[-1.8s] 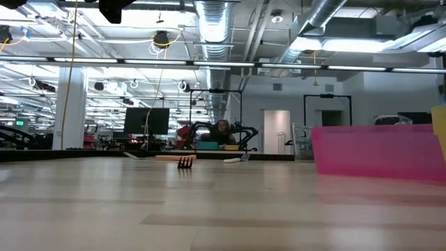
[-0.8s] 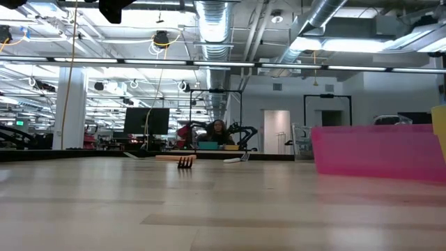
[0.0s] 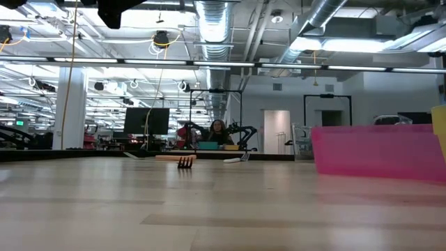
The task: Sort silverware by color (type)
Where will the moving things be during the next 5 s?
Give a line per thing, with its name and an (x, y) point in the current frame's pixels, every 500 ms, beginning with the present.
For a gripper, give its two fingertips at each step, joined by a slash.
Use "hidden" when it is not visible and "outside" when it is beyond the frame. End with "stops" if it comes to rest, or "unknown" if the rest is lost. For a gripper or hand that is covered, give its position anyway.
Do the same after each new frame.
robot's left gripper: outside (153, 0)/outside (150, 22)/(149, 8) (136, 56)/(135, 43) (133, 75)/(129, 63) (140, 83)/(135, 73) (141, 73)/(132, 59) (104, 83)/(86, 67) (57, 94)/(28, 79) (23, 110)/outside (7, 116)/outside
robot's right gripper: outside/(437, 4) outside outside (330, 6)/(330, 8) (325, 17)/(324, 20) (309, 5)/(309, 10) outside (305, 1)/(305, 8) (298, 13)/(298, 19) (288, 23)/(289, 28) (288, 22)/(289, 27)

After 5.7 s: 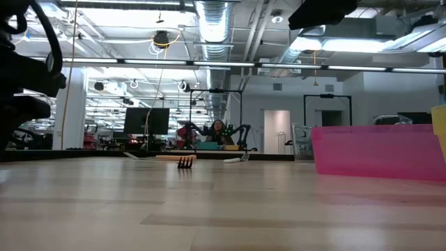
orange-handled fork: hidden hidden (15, 158) (15, 158) (15, 158) (15, 158) (15, 158) (16, 158) (9, 152) (4, 142) (59, 124)
robot's left gripper: outside outside outside (60, 144)/(60, 144) (99, 84)/(99, 84) outside outside outside outside outside (125, 93)/(125, 93)
robot's right gripper: (288, 23)/(289, 28) (290, 26)/(291, 31) (290, 26)/(291, 31) (289, 25)/(290, 30) (287, 21)/(288, 27) (288, 22)/(289, 28) (286, 27)/(287, 32) (283, 33)/(284, 39) (282, 34)/(284, 39) (282, 34)/(284, 39) (271, 49)/(273, 52)

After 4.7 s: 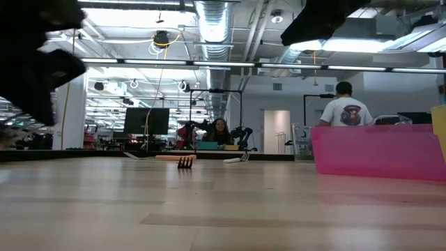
orange-handled fork: (4, 138) (95, 114) (137, 165) (141, 169) (141, 169) (138, 169) (126, 160) (134, 91) (150, 27) (173, 10) (195, 9)
robot's left gripper: (44, 127)/(44, 127) (143, 69)/(143, 69) outside (131, 31)/(130, 30) (136, 121)/(110, 125) (145, 163)/(116, 167) (138, 188)/(136, 189) (183, 76)/(183, 76) outside outside outside
robot's right gripper: (281, 37)/(282, 43) (268, 42)/(270, 46) (248, 7)/(250, 15) (222, 44)/(225, 53) (229, 33)/(230, 45) (233, 43)/(234, 53) (235, 46)/(236, 56) (252, 21)/(251, 34) outside outside outside

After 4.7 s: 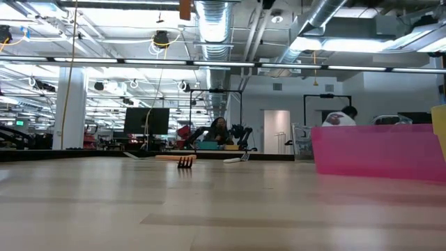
orange-handled fork: (185, 8) (202, 9) (220, 10) (222, 12) (236, 10) (280, 15) (327, 53) (363, 95) hidden hidden hidden
robot's left gripper: outside outside outside outside outside outside outside outside outside stops
robot's right gripper: outside outside outside outside outside outside (314, 43)/(317, 43) (343, 101)/(346, 100) (399, 115)/(401, 114) (422, 147)/(424, 145) (416, 161)/(416, 158)

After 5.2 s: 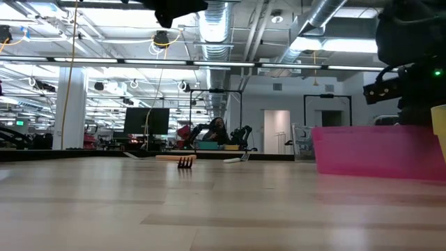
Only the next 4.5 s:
dark brown fork: (185, 162) (185, 162) (185, 162) (185, 162) (185, 162) (185, 162) (185, 162) (185, 158) (201, 126) (202, 71)
robot's left gripper: (206, 5)/outside (200, 28)/(199, 20) (203, 102)/(192, 104) (204, 137)/(194, 145) (192, 143)/(184, 154) (195, 158)/(191, 171) (184, 171)/(184, 174) (191, 160)/(191, 160) (203, 94)/(203, 94) (194, 23)/(194, 23)
robot's right gripper: (413, 163)/(415, 156) (397, 147)/(396, 140) (364, 96)/(367, 98) (365, 94)/(368, 97) (364, 93)/(367, 96) (364, 93)/(366, 96) (364, 93)/(366, 96) (360, 90)/(363, 94) (327, 62)/(329, 72) (308, 37)/(309, 49)

